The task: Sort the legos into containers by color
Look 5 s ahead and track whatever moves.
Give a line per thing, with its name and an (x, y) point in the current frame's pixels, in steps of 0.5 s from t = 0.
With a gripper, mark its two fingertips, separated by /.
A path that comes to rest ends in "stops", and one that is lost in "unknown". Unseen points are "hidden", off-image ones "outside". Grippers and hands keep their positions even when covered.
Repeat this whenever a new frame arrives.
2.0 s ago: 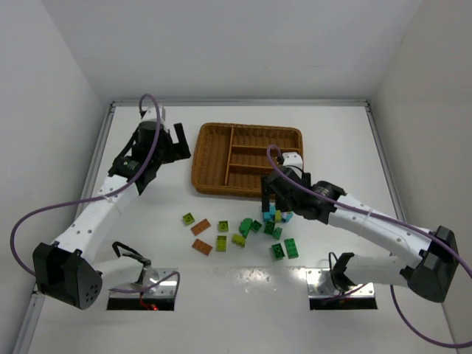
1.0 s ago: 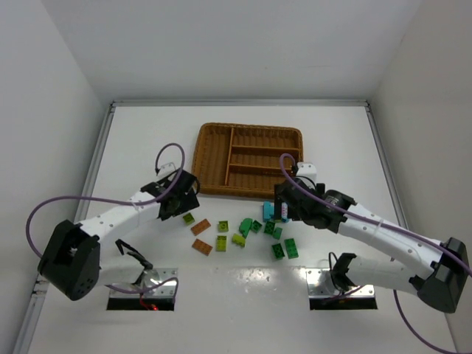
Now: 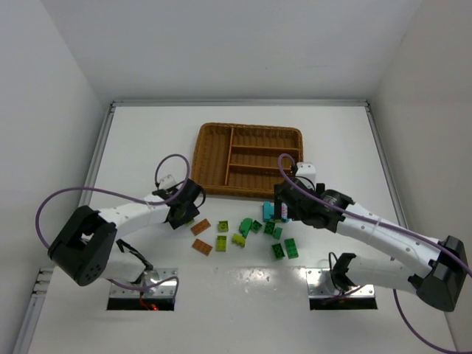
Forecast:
small lime square brick: (189, 220) (190, 213) (202, 186) (214, 159) hidden hidden (221, 146) (221, 146) (221, 146) hidden hidden
robot's left gripper: (180, 222)/(192, 215) (186, 210)/(193, 206) (207, 163)/(216, 161) (214, 153)/(223, 152) (205, 150)/(227, 147) (207, 204)/(230, 206) (215, 214)/(234, 216) (221, 225)/(237, 226) (220, 223)/(228, 224) (206, 170)/(215, 169) (203, 168)/(223, 166)
robot's right gripper: (280, 209)/(308, 208) (281, 208)/(310, 207) (287, 204)/(316, 206) (292, 198)/(321, 203) (294, 199)/(323, 203) (292, 200)/(321, 204) (291, 201)/(320, 205) stops

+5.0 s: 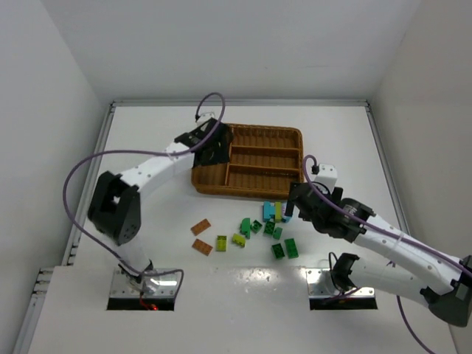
lime rectangular brick: (221, 243) (221, 243) (221, 243) hidden (211, 164) (213, 159) (213, 159) (213, 159) (213, 159) (213, 159) hidden
robot's left gripper: (201, 161)/(222, 159) (211, 234)/(229, 237) (215, 241)/(230, 243) (213, 214)/(222, 214) (200, 159)/(220, 155) (217, 211)/(241, 216) (220, 236)/(243, 247) (231, 236)/(252, 246) (232, 236)/(249, 243) (223, 221)/(236, 224) (204, 162)/(218, 160)
robot's right gripper: (291, 204)/(320, 207) (290, 206)/(318, 209) (289, 206)/(317, 209) (289, 206)/(317, 209) (289, 207)/(318, 210) (290, 208)/(319, 211) (289, 209)/(317, 211) (288, 208)/(316, 211) (287, 208)/(316, 210) (288, 208)/(316, 210) (284, 211)/(312, 212)

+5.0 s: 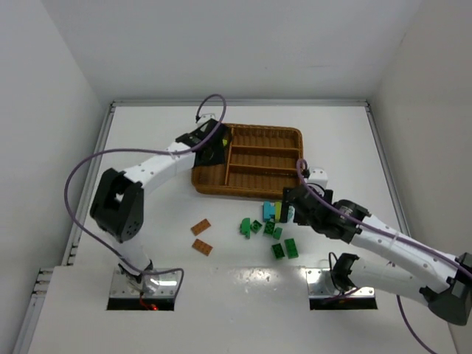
brown flat brick: (201, 227) (201, 227) (201, 227) (203, 228) (204, 229) (215, 216) (235, 159) hidden (251, 140) stops
robot's left gripper: (203, 161)/(217, 160) (193, 154)/(216, 151) (188, 217)/(212, 222) (193, 221)/(215, 225) (200, 226)/(214, 228) (211, 215)/(219, 216) (233, 153)/(241, 153) (241, 135)/(249, 135) (242, 135)/(261, 133) (220, 158)/(240, 157) (194, 242)/(214, 231)
robot's right gripper: (283, 211)/(311, 212) (254, 235)/(278, 227) (244, 232)/(268, 222) (255, 223)/(281, 215) (256, 222)/(283, 215) (259, 221)/(286, 214) (268, 214)/(297, 210) stops

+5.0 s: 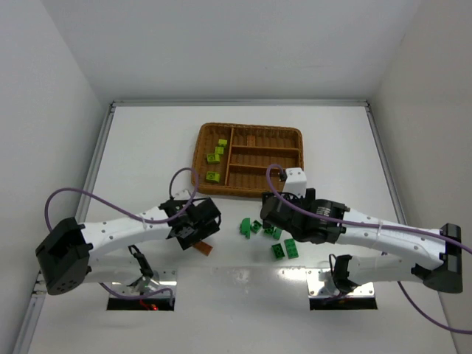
brown flat brick: (202, 247) (202, 247) (207, 242) (223, 202) (234, 139) (252, 132) (261, 142) stops
robot's left gripper: (194, 242)/(214, 231) (193, 250)/(210, 236) (200, 246)/(208, 240) (218, 198)/(226, 193) (227, 136)/(234, 132) (247, 128)/(254, 126) (247, 132)/(263, 127) (202, 131)/(221, 123) (179, 169)/(199, 161) (188, 175)/(208, 170) (192, 179)/(212, 174)
robot's right gripper: (268, 213)/(297, 210) (266, 213)/(295, 211) (267, 215)/(296, 212) (271, 210)/(301, 209) (276, 210)/(305, 209) (277, 210)/(307, 210) (278, 210)/(308, 210) (249, 227)/(276, 220) (256, 239)/(282, 233) (268, 254)/(290, 248) (266, 255)/(283, 249)

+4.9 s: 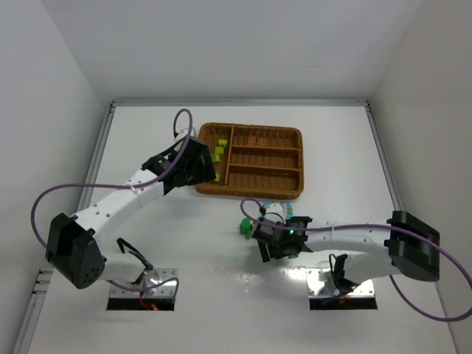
dark green brick: hidden hidden (274, 252) (274, 252) (274, 252) (274, 252) (274, 252) (274, 252) (274, 252) (272, 246) (266, 231)
robot's left gripper: (192, 179)/(212, 174) (192, 179)/(212, 174) (189, 178)/(210, 173) (183, 179)/(204, 174) (183, 182)/(203, 177) stops
robot's right gripper: (266, 255)/(284, 249) (268, 254)/(282, 250) (262, 238)/(272, 235) (258, 207)/(269, 205) (268, 232)/(293, 227) (267, 250)/(288, 242) (261, 240)/(280, 234) (267, 248)/(286, 242) (266, 253)/(282, 247) (270, 252)/(278, 249) (264, 234)/(273, 232)

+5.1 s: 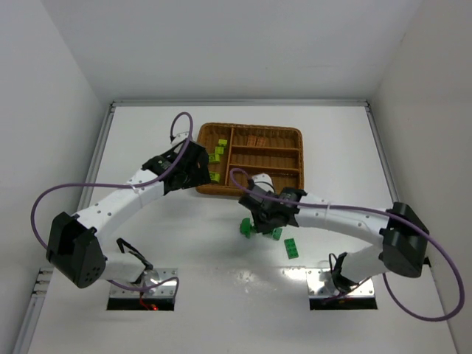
dark green brick: (265, 228) (254, 194) (253, 175) (252, 162) (250, 157) (253, 160) stops
long green flat brick: (291, 248) (291, 248) (291, 248) (291, 248) (291, 248) (291, 248) (291, 248) (291, 248) (291, 247) (291, 246) (280, 216)
robot's left gripper: (184, 183)/(205, 179) (176, 184)/(197, 179) stops
robot's right gripper: (260, 225)/(269, 223) (247, 179)/(255, 178) (251, 166)/(259, 166) (249, 161)/(257, 161) (248, 155)/(256, 155) (247, 155)/(267, 155) (254, 195)/(275, 193) (282, 243)/(303, 241) (282, 244)/(300, 243) (282, 245)/(292, 245) (278, 214)/(286, 214)

